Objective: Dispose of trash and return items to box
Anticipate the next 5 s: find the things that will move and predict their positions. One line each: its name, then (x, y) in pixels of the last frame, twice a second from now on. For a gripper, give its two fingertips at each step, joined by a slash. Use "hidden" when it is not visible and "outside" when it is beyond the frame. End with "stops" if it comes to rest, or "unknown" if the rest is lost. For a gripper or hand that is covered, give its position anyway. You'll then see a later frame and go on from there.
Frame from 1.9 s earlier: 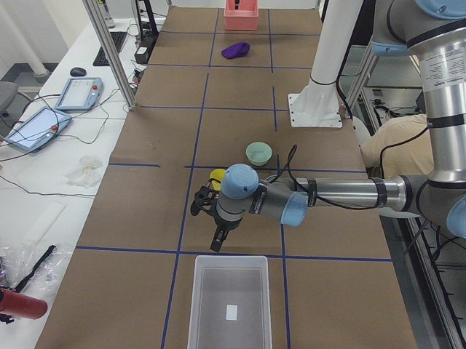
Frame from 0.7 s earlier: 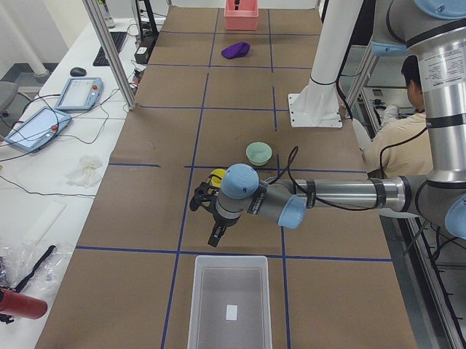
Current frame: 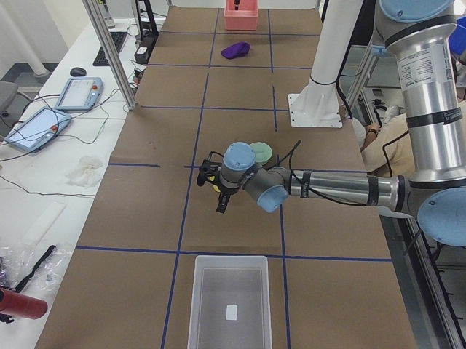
yellow cup: (218, 180) (218, 180) (218, 180) (218, 180) (218, 180) (215, 175) (212, 171) (211, 216) (210, 276) (233, 296) hidden
robot's left gripper: (220, 209)/(226, 188) (217, 194)/(220, 175) (213, 193)/(215, 176) (216, 195)/(218, 178) (221, 198)/(223, 183) (221, 190)/(222, 190) (215, 178)/(215, 177) (186, 214)/(187, 214) (196, 290)/(197, 289) (230, 310)/(231, 309) (234, 314)/(234, 313)

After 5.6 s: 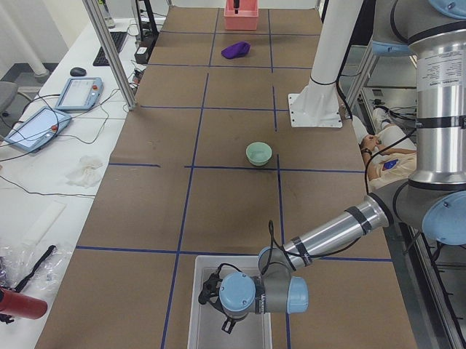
purple cloth: (236, 50) (236, 50) (236, 50) (236, 50) (236, 50) (236, 50) (236, 50) (235, 44) (234, 35) (234, 24) (238, 8)
robot's left gripper: (235, 315)/(236, 314) (234, 317)/(235, 315) (219, 314)/(227, 299) (198, 271)/(210, 252) (192, 222)/(203, 201) (201, 188)/(208, 168) (210, 170)/(216, 151) (214, 167)/(219, 149) (226, 161)/(229, 143) (238, 163)/(239, 147) (250, 164)/(253, 148)
robot's right gripper: (237, 16)/(236, 10) (237, 16)/(236, 11) (237, 17)/(236, 11) (236, 20)/(236, 15) (239, 27)/(238, 22) (240, 40)/(240, 35) (241, 47)/(242, 41) (241, 49)/(242, 46) (239, 40)/(239, 40) (237, 18)/(237, 18) outside

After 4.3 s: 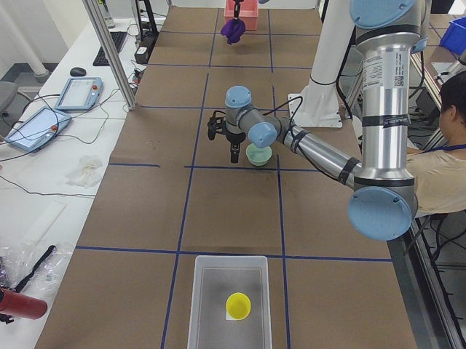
pale green bowl: (258, 153) (258, 153) (258, 153) (258, 153) (258, 153) (258, 153) (257, 152) (253, 152) (240, 164) (227, 179) (227, 240)
purple cloth: (233, 30) (237, 13) (241, 2) (245, 3) (246, 6) (246, 10) stops
robot's left gripper: (234, 163)/(235, 146) (247, 163)/(249, 147) (256, 165)/(259, 150) (253, 168)/(256, 153) (251, 170)/(254, 156) (253, 169)/(255, 157) (254, 165)/(255, 162) (251, 158)/(252, 157) (229, 159)/(230, 158) (220, 192)/(220, 192) (207, 262)/(208, 262)
robot's right gripper: (236, 26)/(236, 26) (240, 4)/(240, 3) outside outside outside outside outside outside (240, 4)/outside (237, 9)/(233, 3) (234, 13)/(231, 8)

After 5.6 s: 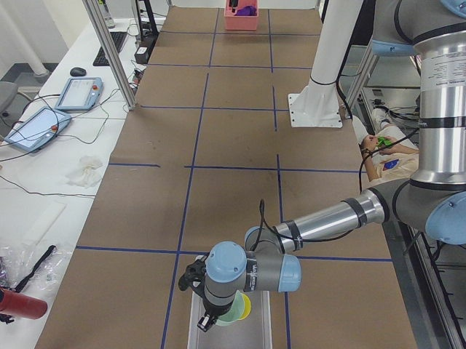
pale green bowl: (226, 308) (222, 325) (219, 333) (216, 340) stops
robot's left gripper: (213, 323)/(214, 322) (211, 340)/(211, 339) (205, 346)/(205, 345) outside/(209, 348) outside/(207, 330) (179, 283)/(188, 263) (186, 220)/(194, 200) (209, 211)/(216, 190) (219, 224)/(228, 203) (220, 230)/(230, 208) (217, 227)/(227, 206)

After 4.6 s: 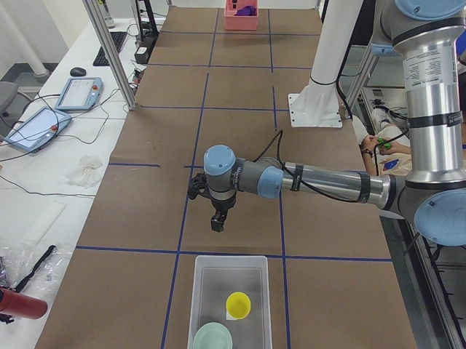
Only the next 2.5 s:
robot's left gripper: (220, 229)/(230, 208) (214, 226)/(225, 205) (210, 226)/(220, 205) (211, 228)/(221, 206) (214, 236)/(223, 213) (214, 234)/(223, 211)

